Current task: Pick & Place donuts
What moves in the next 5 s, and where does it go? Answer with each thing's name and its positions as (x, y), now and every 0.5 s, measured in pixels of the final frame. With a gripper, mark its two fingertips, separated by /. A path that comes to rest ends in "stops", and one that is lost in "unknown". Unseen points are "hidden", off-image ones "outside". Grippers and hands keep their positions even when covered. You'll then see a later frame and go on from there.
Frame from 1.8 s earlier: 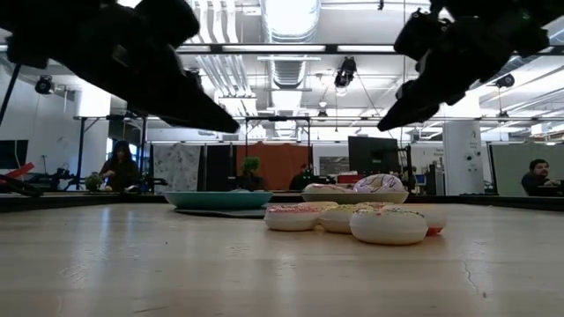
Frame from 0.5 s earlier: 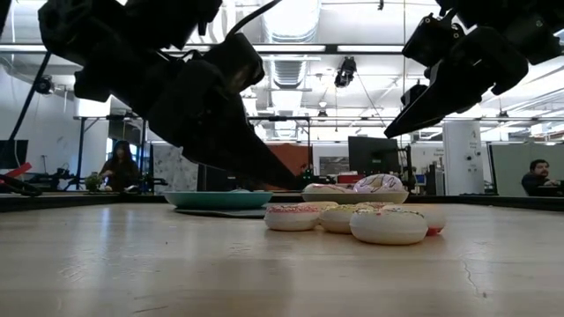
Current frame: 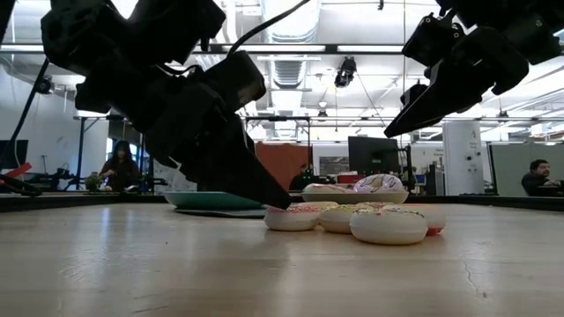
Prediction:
pink sprinkled donut: (292, 217) (292, 217) (293, 217) (293, 217) (282, 209) (250, 179) (211, 154) (188, 167) (193, 180) (194, 187) (194, 189)
robot's left gripper: (286, 202)/(287, 204) (294, 217)/(297, 223) (299, 225)/(301, 232) (298, 225)/(300, 232) (294, 220)/(296, 226) (264, 179)/(262, 184) (215, 142)/(217, 150) (189, 168)/(196, 174) (197, 176)/(205, 181) (193, 187)/(202, 192) (192, 189)/(201, 194)

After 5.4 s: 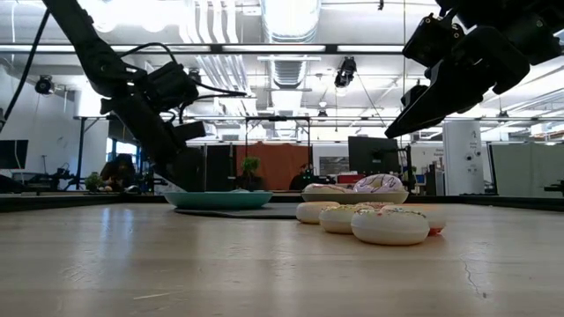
pale pink frosted donut: (375, 212) (375, 212) (375, 212) (375, 212) (375, 212) (375, 212) (376, 211) (373, 202) (371, 194) (318, 143) (268, 139)
robot's left gripper: (190, 190)/(201, 195) (203, 165)/(212, 167) (209, 117)/(213, 109) (206, 98)/(204, 85) (206, 98)/(205, 85) (207, 96)/(205, 83) (207, 96)/(206, 83) (207, 96)/(206, 83) (201, 105)/(199, 93) (175, 150)/(174, 142) (161, 149)/(157, 142)
robot's right gripper: (399, 127)/(388, 135) (404, 123)/(391, 133) (390, 154)/(372, 161) (379, 192)/(361, 192) (378, 196)/(363, 195) (382, 213)/(367, 209) (382, 218)/(367, 214) (380, 218)/(369, 214) (378, 210)/(367, 207) (321, 149)/(316, 148) (261, 132)/(262, 132)

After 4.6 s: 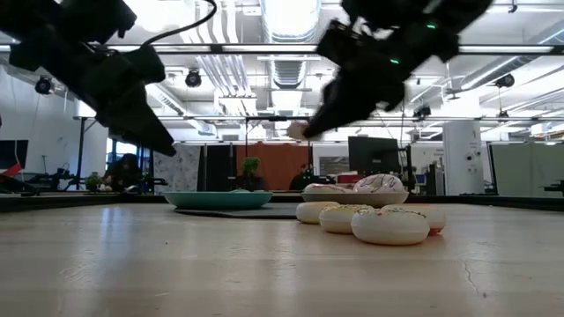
pale pink frosted donut: (305, 131) (259, 141) (237, 174) (248, 187) (247, 188) (248, 195) hidden hidden hidden hidden hidden
robot's left gripper: (172, 152)/(171, 143) (158, 147)/(154, 139) (149, 139)/(144, 129) (150, 138)/(145, 129) (150, 138)/(146, 129) (150, 138)/(146, 129) (157, 129)/(154, 116) (176, 95)/(168, 71) (207, 91)/(194, 69) (261, 123)/(257, 116) (293, 180)/(291, 185)
robot's right gripper: (306, 137)/(303, 137) (257, 143)/(260, 143) (234, 176)/(240, 175) (243, 186)/(249, 187) (244, 187)/(249, 187) (242, 184)/(250, 185) (250, 114)/(255, 122) (317, 73)/(315, 84) (398, 79)/(386, 95) (416, 107)/(402, 121) (431, 106)/(414, 121)

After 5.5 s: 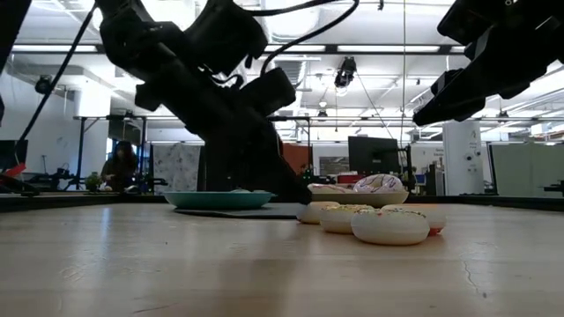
peach frosted donut: (318, 212) (318, 212) (318, 212) (318, 212) (318, 212) (319, 212) (322, 203) (301, 174) (249, 154) (235, 160) (220, 165)
robot's left gripper: (306, 197)/(308, 202) (318, 212)/(320, 219) (319, 207)/(321, 212) (317, 209)/(318, 215) (317, 209)/(318, 215) (317, 209)/(318, 214) (319, 202)/(320, 206) (300, 172)/(300, 176) (250, 151)/(251, 155) (185, 169)/(189, 171) (200, 161)/(207, 162)

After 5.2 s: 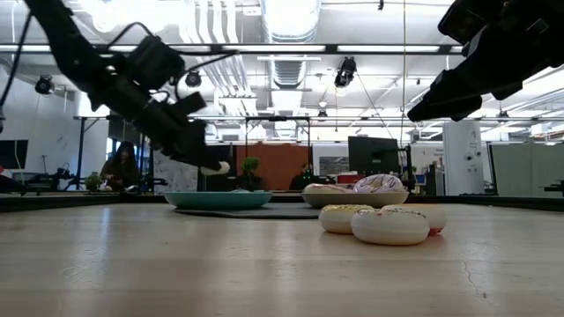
peach frosted donut: (214, 167) (223, 191) (223, 192) (223, 192) hidden hidden hidden hidden hidden hidden hidden
robot's left gripper: (211, 167)/(218, 168) (220, 191)/(227, 194) (218, 191)/(225, 194) (218, 191)/(226, 194) (217, 191)/(227, 194) (221, 181)/(230, 182) (227, 141)/(235, 136) (226, 143)/(235, 136) (225, 149)/(228, 136) (226, 137)/(223, 121) (228, 130)/(224, 112)
robot's right gripper: (425, 103)/(411, 117) (427, 107)/(413, 120) (427, 109)/(414, 122) (427, 109)/(414, 122) (427, 109)/(414, 122) (430, 105)/(416, 119) (427, 133)/(409, 144) (411, 150)/(390, 156) (424, 169)/(401, 174) (425, 185)/(397, 189) (424, 208)/(395, 205)

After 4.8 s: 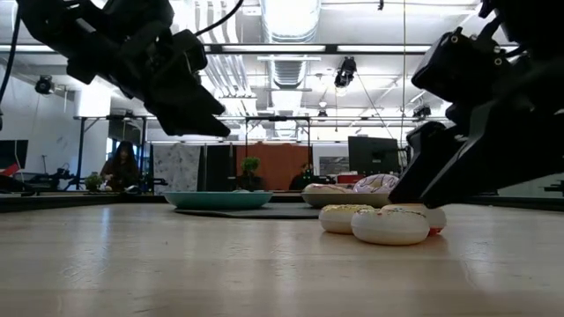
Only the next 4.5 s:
red frosted donut: (414, 220) (413, 220) (412, 219) (405, 206) (384, 176) (341, 156) (291, 150) (241, 144) (217, 171) (215, 185)
robot's left gripper: (227, 133)/(223, 115) (228, 129)/(224, 110) (226, 129)/(221, 109) (218, 140)/(213, 122) (204, 156)/(198, 139) (174, 184)/(169, 171) (157, 155)/(144, 138) (142, 121)/(128, 101) (136, 123)/(123, 105) (136, 122)/(122, 103)
robot's right gripper: (424, 203)/(394, 201) (425, 215)/(396, 210) (426, 227)/(401, 221) (419, 219)/(401, 215) (404, 186)/(390, 185) (330, 140)/(326, 140) (284, 113)/(285, 116) (240, 142)/(246, 144) (211, 171)/(219, 173) (212, 184)/(222, 186)

